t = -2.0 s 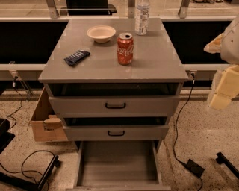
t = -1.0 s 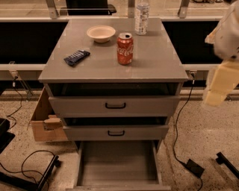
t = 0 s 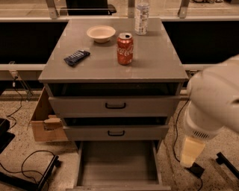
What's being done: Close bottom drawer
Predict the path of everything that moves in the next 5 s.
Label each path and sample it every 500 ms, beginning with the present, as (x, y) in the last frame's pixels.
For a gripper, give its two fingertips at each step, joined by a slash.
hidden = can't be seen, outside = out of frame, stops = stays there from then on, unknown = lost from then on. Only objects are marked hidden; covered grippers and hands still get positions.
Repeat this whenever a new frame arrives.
robot gripper with yellow fingers: (185, 165)/(189, 104) (181, 176)/(184, 121) (176, 187)/(179, 137) (170, 188)/(173, 144) (158, 190)/(161, 164) outside outside outside outside outside outside

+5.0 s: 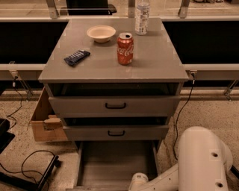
grey drawer with black handle: (118, 169) (118, 169) (118, 166) (118, 160) (118, 154) (118, 152) (118, 151) (117, 147) (117, 145) stops
robot gripper with yellow fingers: outside outside outside outside (133, 190)/(134, 172) (132, 184)/(133, 168) (133, 179)/(134, 165) (134, 174)/(135, 159) (134, 171)/(136, 156) (135, 170)/(137, 155) (135, 168)/(137, 154)

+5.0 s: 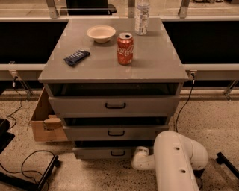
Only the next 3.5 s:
robot gripper with yellow fingers: (135, 168)/(137, 154) (132, 175)/(137, 155) (131, 178)/(137, 154) (133, 173)/(137, 153) (136, 167)/(137, 153) (141, 170)/(142, 154) (148, 175)/(149, 157) (152, 178)/(153, 159)

